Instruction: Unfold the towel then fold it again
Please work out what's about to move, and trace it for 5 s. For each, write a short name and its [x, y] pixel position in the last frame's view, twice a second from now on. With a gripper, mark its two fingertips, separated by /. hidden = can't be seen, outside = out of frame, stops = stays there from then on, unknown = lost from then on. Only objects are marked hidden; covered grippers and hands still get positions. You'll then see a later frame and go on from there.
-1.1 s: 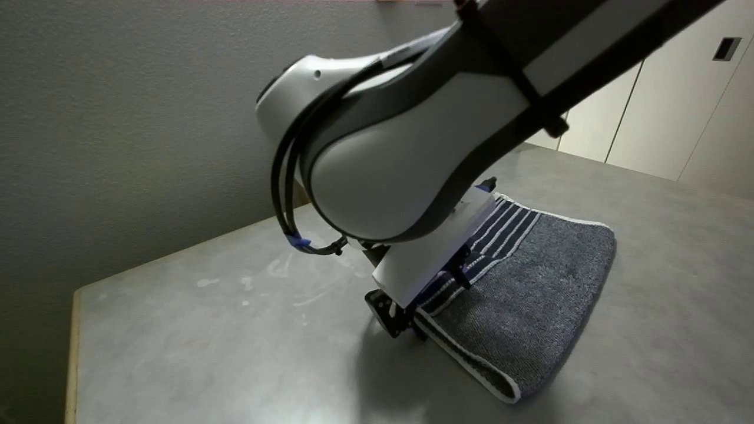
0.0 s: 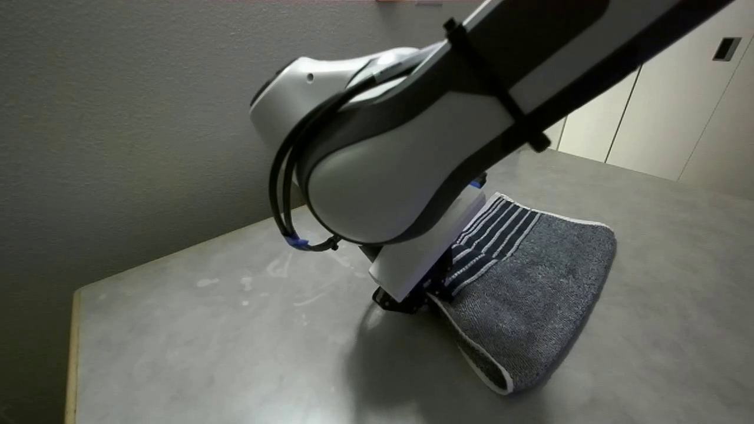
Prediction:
dark blue striped towel: [501, 284] [498, 279] [495, 271] [492, 264] [496, 258] [508, 255] [512, 254] [515, 238] [521, 223] [545, 231] [556, 236]
gripper: [446, 296]/[434, 311] [422, 297]/[420, 300] [407, 279]/[405, 282] [402, 261]/[401, 263] [415, 237]/[414, 239] [448, 225]/[449, 226] [462, 229]/[463, 231] [477, 197]/[479, 199] [510, 172]/[512, 172] [550, 188]/[553, 189] [566, 199]/[569, 199]

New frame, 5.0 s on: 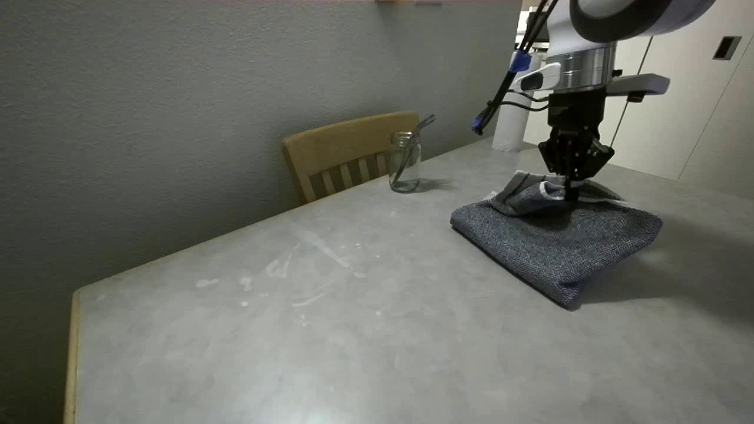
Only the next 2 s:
dark blue striped towel: [556, 236] [572, 233] stops
gripper: [566, 199]/[569, 199] [578, 195]/[581, 196] [589, 178]/[613, 181] [581, 154]/[631, 158] [619, 122]/[667, 130]

